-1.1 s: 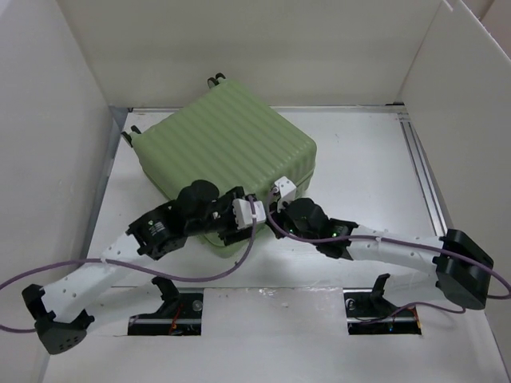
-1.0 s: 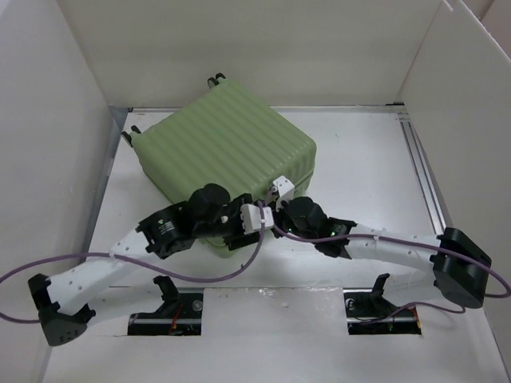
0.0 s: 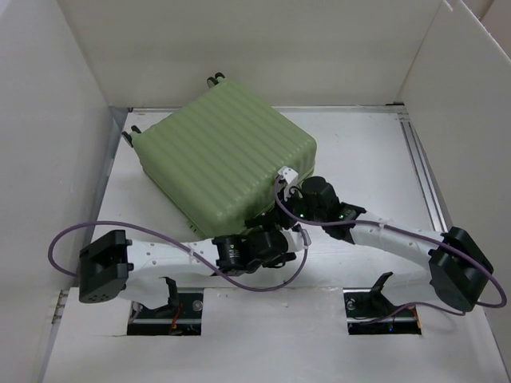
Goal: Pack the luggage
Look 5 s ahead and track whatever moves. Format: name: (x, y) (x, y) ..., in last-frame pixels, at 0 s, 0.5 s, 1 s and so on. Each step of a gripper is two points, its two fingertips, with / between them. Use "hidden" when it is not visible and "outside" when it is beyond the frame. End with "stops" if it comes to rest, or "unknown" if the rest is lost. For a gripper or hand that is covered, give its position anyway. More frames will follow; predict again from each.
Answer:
green hard-shell suitcase: (225, 159) (223, 154) (223, 152) (225, 152) (228, 151) (225, 150) (224, 149) (224, 149) (222, 154) (225, 157) (245, 145)
robot's left gripper: (264, 221)/(274, 245) (269, 213)/(281, 236) (270, 214)/(271, 216) (270, 216)/(271, 219) (269, 216)/(271, 218) (268, 215)/(270, 218) (285, 185)/(297, 215) (107, 135)/(139, 137) (135, 169)/(149, 168) (149, 151)/(163, 152) (166, 139)/(181, 141)
robot's right gripper: (265, 215)/(265, 215) (271, 207)/(271, 207) (275, 202)/(275, 202) (299, 187)/(299, 187) (323, 157)/(323, 157) (307, 138)/(307, 138) (302, 138)/(302, 138) (301, 139)/(301, 139) (301, 163)/(301, 163) (292, 197)/(292, 197) (309, 177)/(309, 177)

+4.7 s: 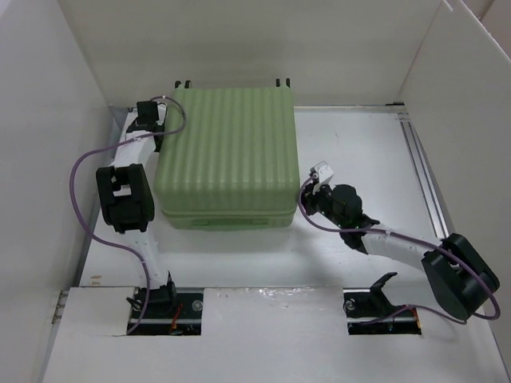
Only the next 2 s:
green hard-shell suitcase: (228, 157) (255, 138) stops
robot's left gripper: (152, 148)/(167, 150) (175, 140)/(190, 142) (159, 136)/(186, 139) (39, 139)/(76, 124) (84, 196)/(119, 186)
robot's right gripper: (295, 191)/(295, 191) (318, 169)/(318, 169) (326, 165)/(352, 162) (407, 146)/(442, 155) (402, 180)/(438, 189)

